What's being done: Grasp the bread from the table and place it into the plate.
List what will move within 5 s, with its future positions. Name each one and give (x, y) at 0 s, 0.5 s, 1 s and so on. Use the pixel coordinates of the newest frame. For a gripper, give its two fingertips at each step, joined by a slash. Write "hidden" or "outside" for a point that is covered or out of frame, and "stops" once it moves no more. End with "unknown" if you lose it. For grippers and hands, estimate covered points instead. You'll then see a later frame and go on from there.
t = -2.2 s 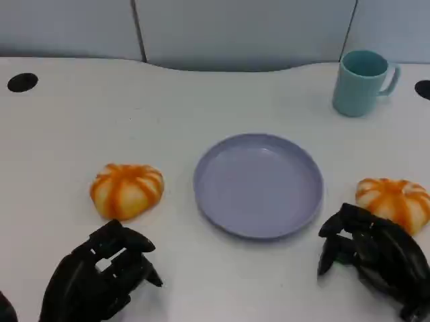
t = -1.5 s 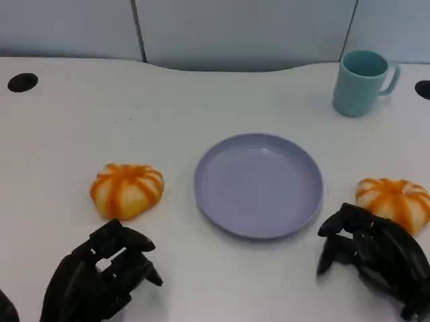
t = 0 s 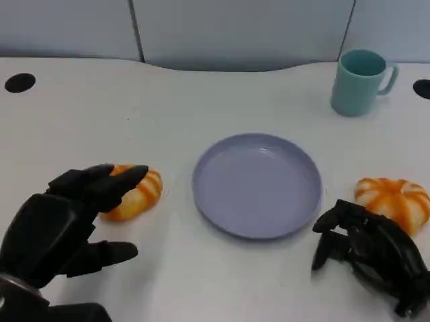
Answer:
orange striped bread: (127, 191) (127, 191) (127, 191) (127, 191) (127, 191) (129, 189) (133, 185) (137, 175) (144, 152) (163, 130) (220, 118)
left gripper: (136, 251)/(147, 168) (129, 241)/(145, 156) (122, 231)/(142, 143) (117, 220)/(140, 140) (115, 213)/(135, 148) (115, 210)/(130, 156) (117, 208)/(131, 163) (123, 201)/(137, 162) (132, 182)/(145, 142) (152, 163)/(165, 122) (202, 151)/(224, 110)
right gripper: (313, 270)/(314, 230) (312, 270)/(313, 230) (311, 270)/(312, 230) (309, 270)/(310, 231) (310, 275)/(309, 236) stops

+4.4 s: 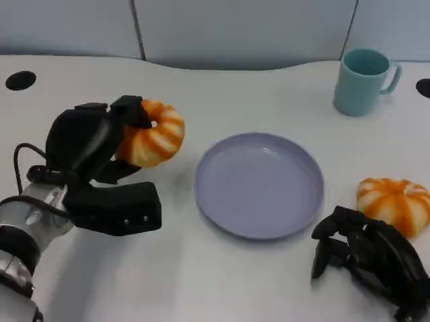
orange striped bread: (149, 134) (218, 118) (230, 119) (246, 152) (245, 152) (246, 160) (249, 173) (249, 174) (249, 175) (255, 173) (254, 171)
left gripper: (140, 166)/(150, 125) (200, 150)/(221, 110) (212, 152)/(234, 112) (219, 176)/(251, 141) (219, 176)/(251, 141) (222, 182)/(252, 147) (225, 193)/(254, 160) (226, 193)/(254, 161) (225, 195)/(254, 163) (227, 194)/(258, 157) (228, 188)/(254, 137)
right gripper: (314, 278)/(313, 237) (312, 278)/(310, 237) (311, 277)/(310, 237) (309, 278)/(309, 237) (310, 278)/(309, 237) (309, 279)/(308, 238) (307, 281)/(305, 240) stops

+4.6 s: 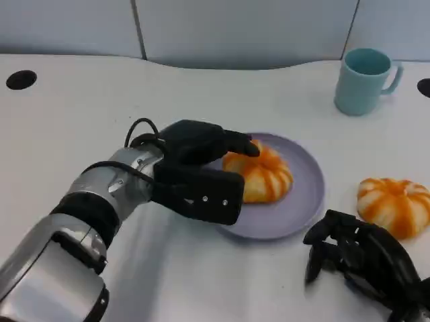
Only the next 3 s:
left gripper: (227, 193)/(258, 154) (228, 187)/(254, 135) (223, 182)/(243, 119) (185, 187)/(193, 132) (170, 228)/(156, 182) (152, 275)/(138, 232) (150, 280)/(134, 239)
right gripper: (307, 283)/(304, 242) (307, 283)/(305, 242) (308, 282)/(305, 241) (309, 282)/(306, 241) (310, 281)/(307, 240) (310, 281)/(307, 240) (316, 279)/(315, 238)

